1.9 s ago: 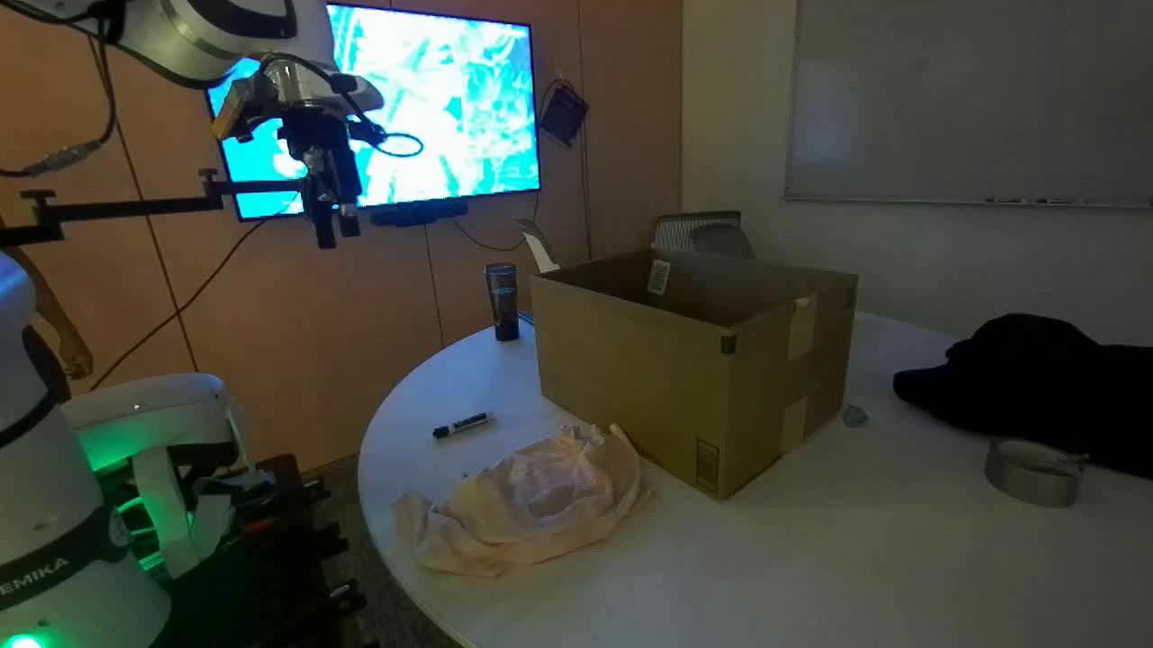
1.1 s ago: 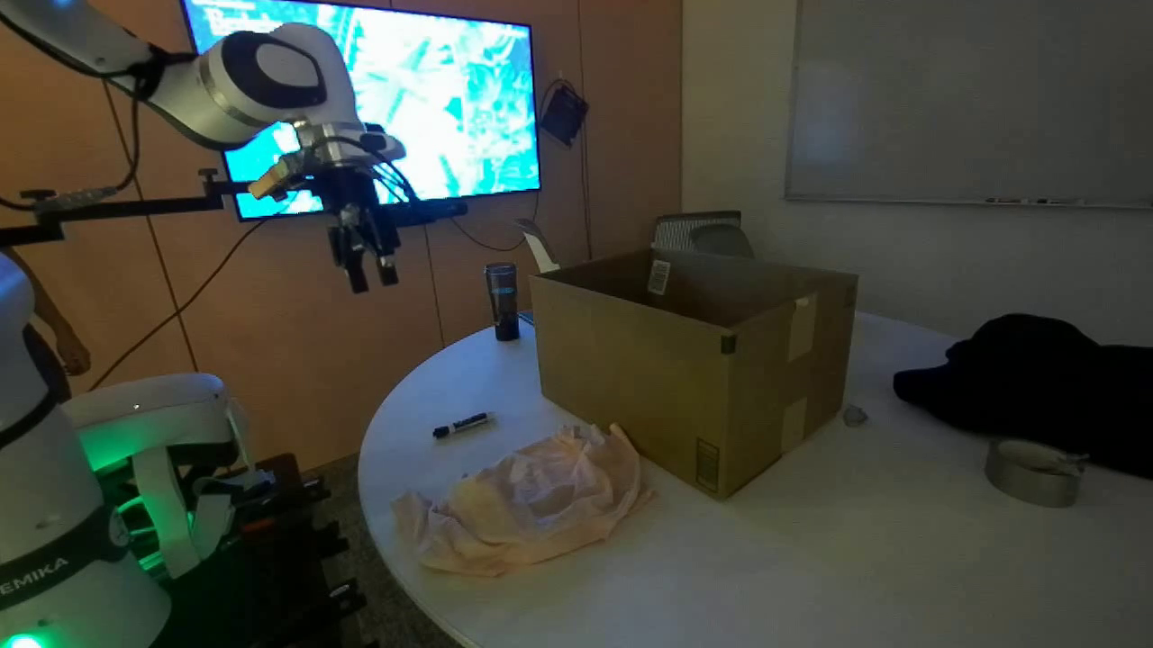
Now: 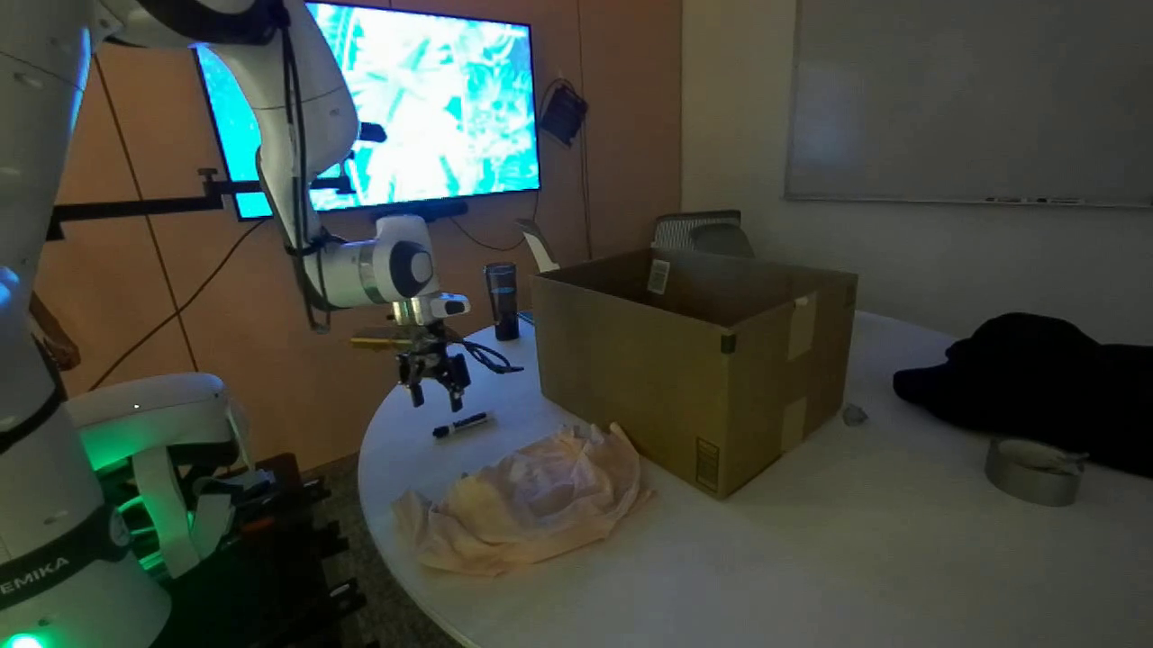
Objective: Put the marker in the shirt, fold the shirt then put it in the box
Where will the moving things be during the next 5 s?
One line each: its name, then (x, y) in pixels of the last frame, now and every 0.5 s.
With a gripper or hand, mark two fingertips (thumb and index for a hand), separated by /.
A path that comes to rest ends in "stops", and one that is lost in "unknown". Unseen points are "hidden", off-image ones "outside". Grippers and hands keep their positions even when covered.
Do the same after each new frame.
black and white marker: (461, 425) (461, 425) (458, 425) (455, 425) (452, 425) (471, 423) (484, 441) (491, 446) (498, 446) (504, 446) (516, 456)
gripper: (457, 409)/(420, 405) (481, 418)/(448, 413) (479, 423)/(447, 418) (470, 426)/(455, 424) (459, 429)/(450, 428) (477, 425)/(469, 424) (494, 446)/(490, 443) (506, 461)/(506, 456) (490, 455)/(495, 448) (484, 452)/(494, 445) (504, 459)/(516, 453)

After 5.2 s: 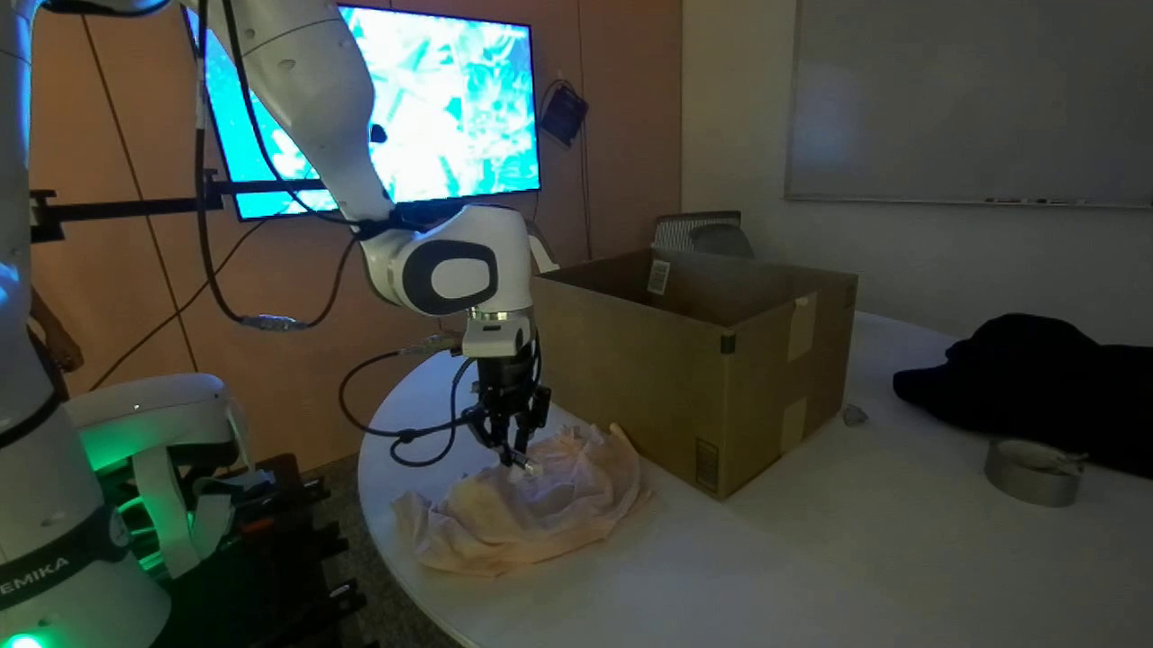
black and white marker: (521, 461) (528, 481) stops
gripper: (508, 464)/(520, 458) (494, 478)/(526, 463) (466, 463)/(510, 440) (400, 444)/(444, 427) (364, 478)/(410, 459) (383, 509)/(416, 482) (405, 565)/(423, 526) (421, 584)/(427, 544) (430, 581)/(431, 563) (439, 554)/(439, 554) (473, 497)/(473, 497)

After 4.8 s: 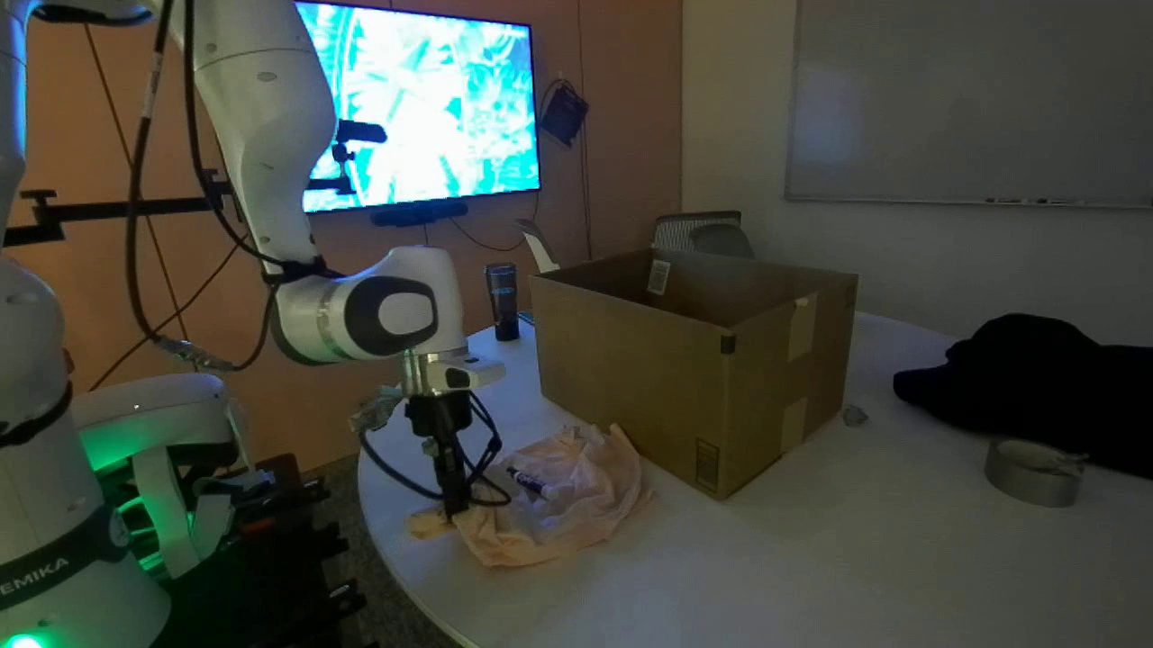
pale pink shirt: (537, 499) (554, 485) (559, 479) stops
human hand on the right: (72, 362)/(63, 374) (94, 360)/(82, 373) (95, 360)/(83, 373) (95, 360)/(83, 373) (96, 361)/(84, 373) (98, 362)/(85, 374) (100, 362)/(87, 374) (103, 361)/(91, 374) (105, 362)/(91, 374) (77, 367)/(64, 380) (64, 369)/(50, 383)
gripper: (456, 525)/(456, 525) (495, 451)/(495, 451) (520, 417)/(520, 417) (538, 423)/(537, 423) (531, 409)/(527, 403) (510, 396)/(504, 389) (496, 415)/(494, 406) (474, 426)/(481, 415) (478, 433)/(491, 417) (521, 448)/(528, 426) (555, 499)/(554, 466)

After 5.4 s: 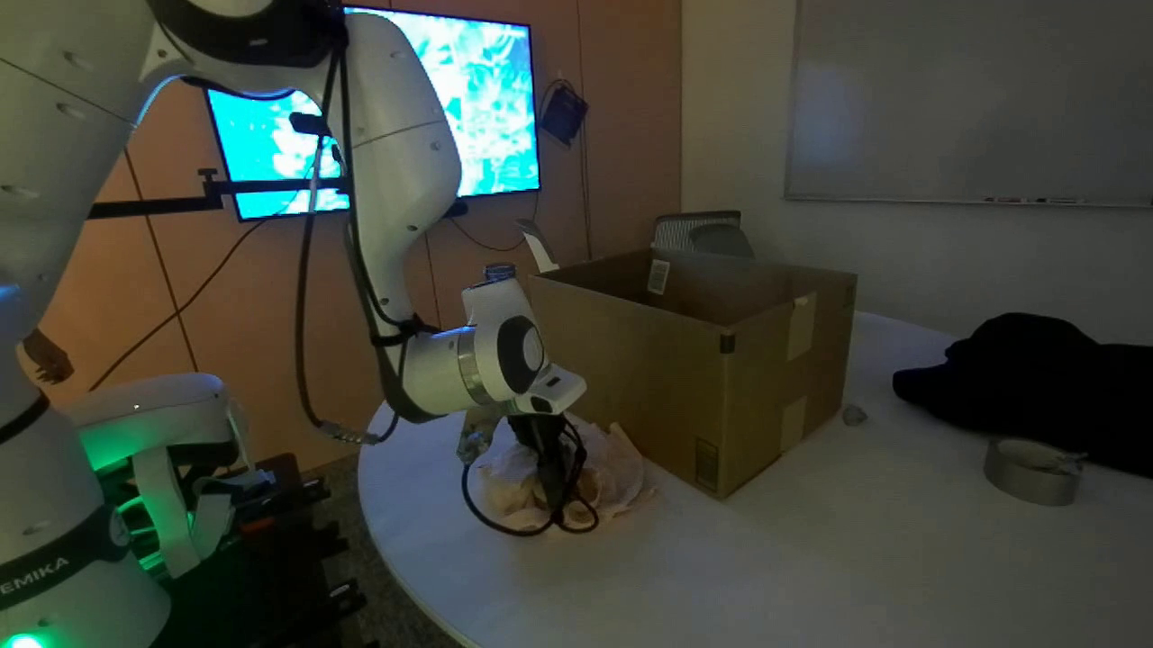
pale pink shirt: (564, 477) (560, 475) (554, 467) (545, 454) (546, 400) (562, 303) (602, 220) (625, 228) (642, 270) hidden hidden
human hand on the right: (70, 369)/(54, 383) (69, 375)/(52, 391) (77, 379)/(59, 395) (94, 381)/(75, 396) (102, 382)/(80, 394) (106, 379)/(84, 393) (110, 376)/(88, 391) (112, 375)/(88, 391) (115, 375)/(90, 391) (119, 376)/(94, 391) (124, 378)/(99, 392)
gripper: (567, 514)/(562, 479) (563, 510)/(555, 481) (554, 500)/(551, 492) (542, 472)/(542, 469) (551, 390)/(550, 388) (568, 287)/(566, 287) (608, 198)/(607, 198) (631, 205)/(630, 205) (646, 234)/(644, 234) (664, 232)/(653, 236) (643, 213)/(622, 222)

